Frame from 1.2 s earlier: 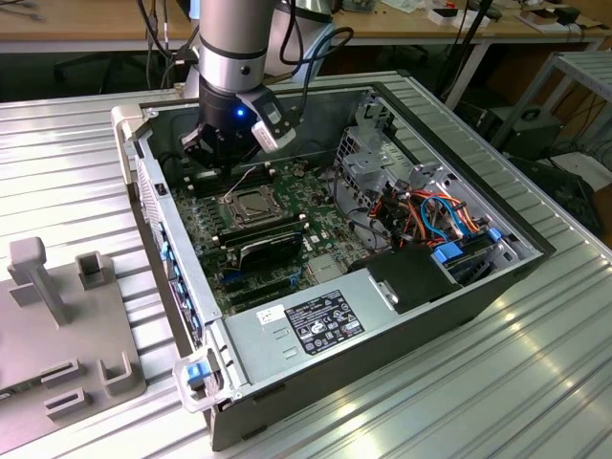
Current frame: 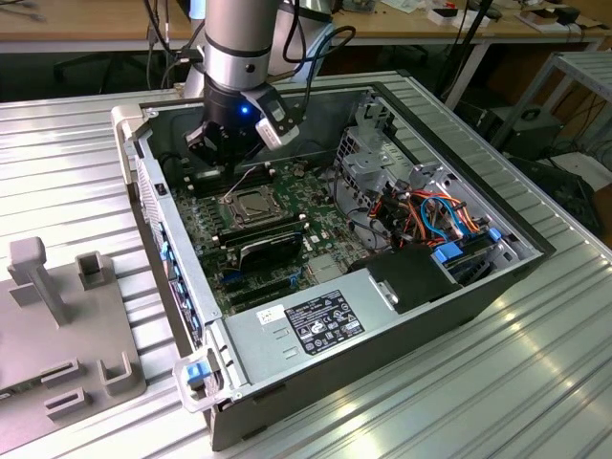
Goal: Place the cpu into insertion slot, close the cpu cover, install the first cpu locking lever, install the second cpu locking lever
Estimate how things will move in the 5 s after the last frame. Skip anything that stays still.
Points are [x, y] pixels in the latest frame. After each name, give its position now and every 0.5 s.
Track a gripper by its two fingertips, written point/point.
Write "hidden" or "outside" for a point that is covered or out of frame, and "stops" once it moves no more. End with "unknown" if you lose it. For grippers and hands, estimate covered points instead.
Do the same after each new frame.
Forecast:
gripper: [228, 177]/[228, 177] [228, 176]/[227, 176] [238, 176]/[237, 176] [244, 176]/[244, 177] [249, 178]/[249, 178] [251, 182]/[251, 182] stops

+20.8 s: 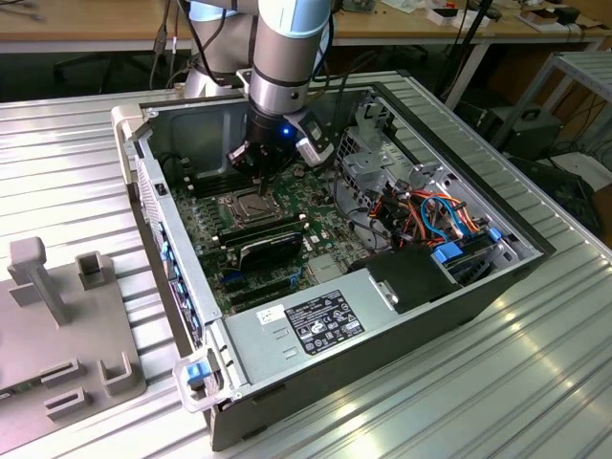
gripper: [261, 187]/[261, 187] [263, 189]/[262, 189] [265, 192]/[264, 192] [267, 192]/[267, 192] [269, 190]/[269, 190] [271, 191]/[271, 191] [274, 195]/[274, 195] [278, 197]/[277, 197] [280, 199]/[279, 199] [282, 204]/[282, 204] [281, 207]/[281, 207]

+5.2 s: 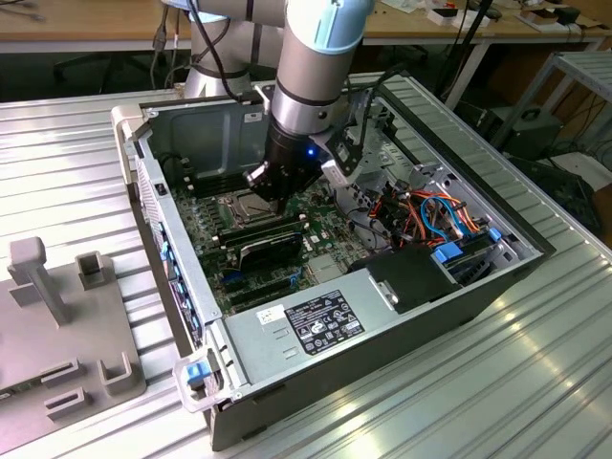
gripper: [277, 208]/[277, 209] [272, 210]/[272, 210] [272, 210]/[272, 211] [272, 210]/[272, 211] [269, 211]/[269, 211] [265, 213]/[264, 214] [261, 215]/[260, 215] [260, 215]/[260, 215] [258, 215]/[257, 216] [252, 217]/[252, 217] [248, 219]/[247, 219]

